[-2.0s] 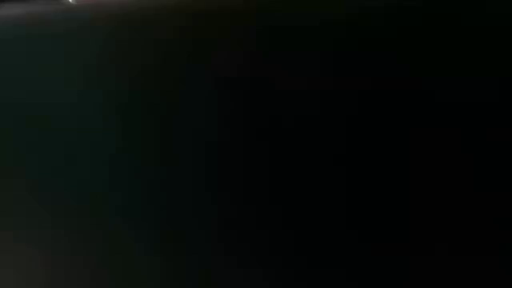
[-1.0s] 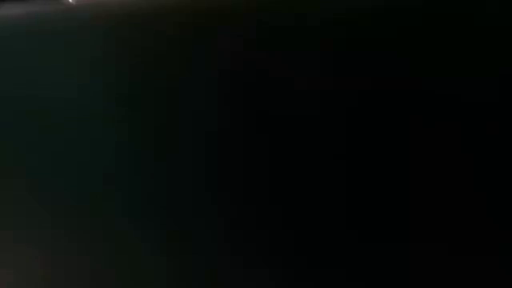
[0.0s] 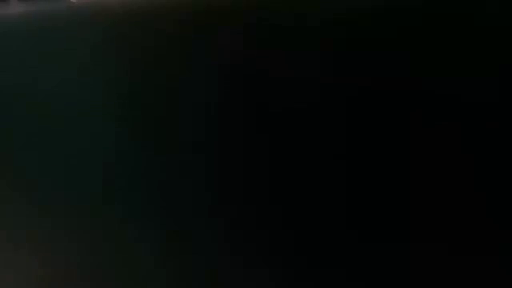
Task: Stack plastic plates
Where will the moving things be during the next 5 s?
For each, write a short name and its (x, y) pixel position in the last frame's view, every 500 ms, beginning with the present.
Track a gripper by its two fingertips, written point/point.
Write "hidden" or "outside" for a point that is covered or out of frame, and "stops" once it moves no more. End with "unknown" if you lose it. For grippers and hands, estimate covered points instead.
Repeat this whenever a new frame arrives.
large teal plate: (256, 146) (256, 146) (256, 146) (256, 146) (256, 145) (256, 144) (256, 144) (256, 144) (265, 133) (308, 77) (286, 126)
left gripper: outside outside outside outside outside outside outside outside outside (212, 44)/(206, 38) (234, 102)/(230, 96)

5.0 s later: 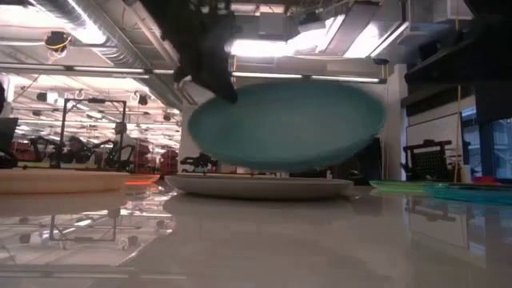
large teal plate: (286, 126) (268, 153) (257, 153) (265, 164) (265, 165) (261, 164) (263, 167) stops
pink plate: hidden hidden hidden hidden hidden hidden (506, 175) (488, 175) (413, 110) (320, 96) (269, 122)
left gripper: (234, 102)/(230, 96) (226, 126)/(221, 122) (246, 96)/(228, 90) (261, 63)/(241, 59) outside outside outside outside outside (189, 30)/(168, 40) (203, 63)/(145, 84)
right gripper: (406, 78)/(412, 83) (411, 80)/(420, 86) (415, 99)/(434, 103) (435, 78)/(468, 84) outside outside outside outside (450, 80)/(454, 88) (347, 84)/(350, 91) (278, 113)/(280, 118)

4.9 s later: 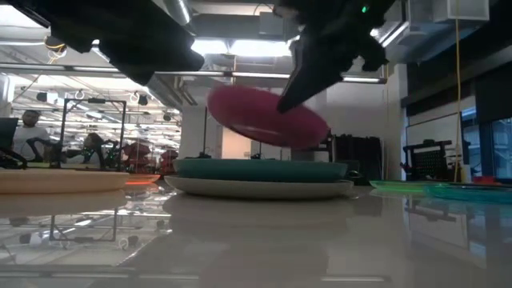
pink plate: (268, 117) (271, 145) hidden hidden hidden hidden hidden hidden hidden hidden hidden
black plate: hidden hidden hidden hidden hidden hidden hidden (20, 150) (114, 121) (231, 86) (263, 123)
left gripper: (202, 62)/(145, 84) (206, 67)/(146, 86) (161, 92)/(123, 98) (117, 117)/(99, 111) (18, 133)/(0, 132) outside outside outside outside (246, 66)/(243, 58) (262, 116)/(259, 109)
right gripper: (278, 106)/(280, 112) (280, 138)/(282, 144) (322, 131)/(335, 133) (365, 124)/(388, 123) (386, 131)/(413, 133) (381, 155)/(402, 165) (382, 158)/(403, 168) (386, 161)/(406, 169) (384, 159)/(404, 166) (381, 155)/(401, 161) (381, 155)/(400, 161)

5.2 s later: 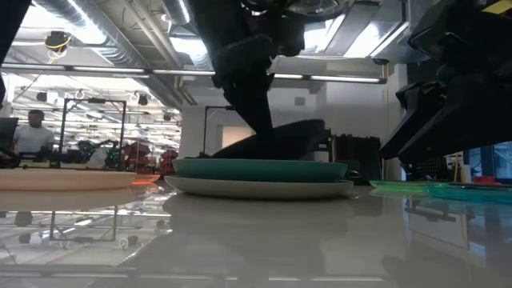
black plate: (268, 145) (265, 150) (262, 156) (259, 160) stops
peach plate: (62, 179) (62, 179) (62, 179) (62, 179) (63, 179) (100, 151) (191, 103) (254, 114) (263, 144) hidden hidden
left gripper: (270, 142)/(266, 134) (211, 139)/(205, 130) (153, 136)/(144, 125) (99, 144)/(81, 131) (77, 181)/(51, 165) (112, 153)/(104, 142) (202, 90)/(201, 84) (260, 105)/(262, 99) (270, 125)/(256, 124) (275, 79)/(222, 89) (280, 38)/(196, 59)
right gripper: (382, 156)/(400, 161) (381, 155)/(399, 160) (380, 154)/(398, 159) (380, 154)/(398, 158) (380, 155)/(399, 159) (379, 153)/(396, 157) (378, 152)/(395, 155) (396, 155)/(417, 158) (435, 168)/(461, 172) (463, 182)/(482, 190) (482, 191)/(495, 201)

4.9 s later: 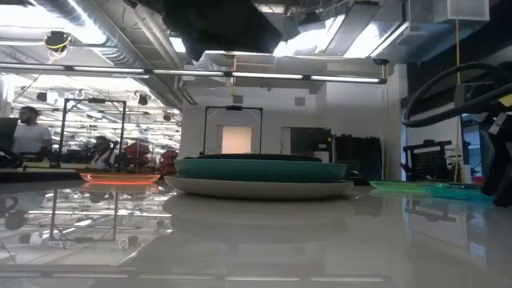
translucent blue plate: (475, 192) (473, 191) (473, 191) (473, 191) (468, 186) (454, 190) (453, 190) (452, 190) (451, 190) (364, 140) (289, 109)
left gripper: (280, 42)/(196, 61) (280, 24)/(194, 53) (241, 60)/(168, 69) (221, 90)/(154, 109) (220, 90)/(154, 110) (220, 90)/(154, 110) (221, 89)/(153, 111) (222, 87)/(153, 111) (223, 85)/(152, 112) (227, 80)/(155, 109) (230, 76)/(157, 107)
right gripper: (485, 193)/(498, 204) (472, 182)/(479, 190) (469, 152)/(477, 160) (476, 182)/(485, 194) (478, 189)/(481, 200) (432, 150)/(439, 155) (435, 163)/(441, 169) (439, 175)/(443, 183) (442, 188)/(445, 197) (365, 127)/(367, 135) (296, 87)/(297, 94)

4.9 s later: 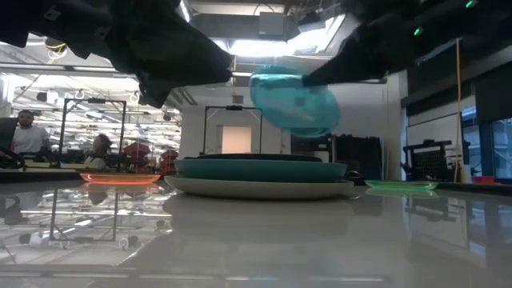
translucent blue plate: (294, 101) (272, 135) hidden hidden hidden hidden hidden hidden hidden hidden hidden
translucent green plate: (402, 186) (402, 186) (402, 186) (402, 186) (402, 186) (367, 169) (324, 147) (289, 130) hidden hidden hidden
left gripper: (230, 76)/(158, 107) (231, 71)/(160, 102) (245, 48)/(186, 80) (260, 67)/(204, 86) (256, 82)/(201, 96) (254, 81)/(199, 95) (254, 76)/(198, 92) (245, 78)/(195, 91) (203, 110)/(185, 99) (162, 141)/(176, 108) (141, 164)/(148, 144)
right gripper: (303, 78)/(304, 85) (279, 113)/(281, 119) (317, 118)/(321, 122) (379, 152)/(385, 157) (383, 176)/(387, 184) (359, 159)/(362, 167) (327, 133)/(329, 139) (298, 111)/(300, 116) (281, 112)/(283, 117) (263, 113)/(266, 118) (265, 118)/(268, 124)

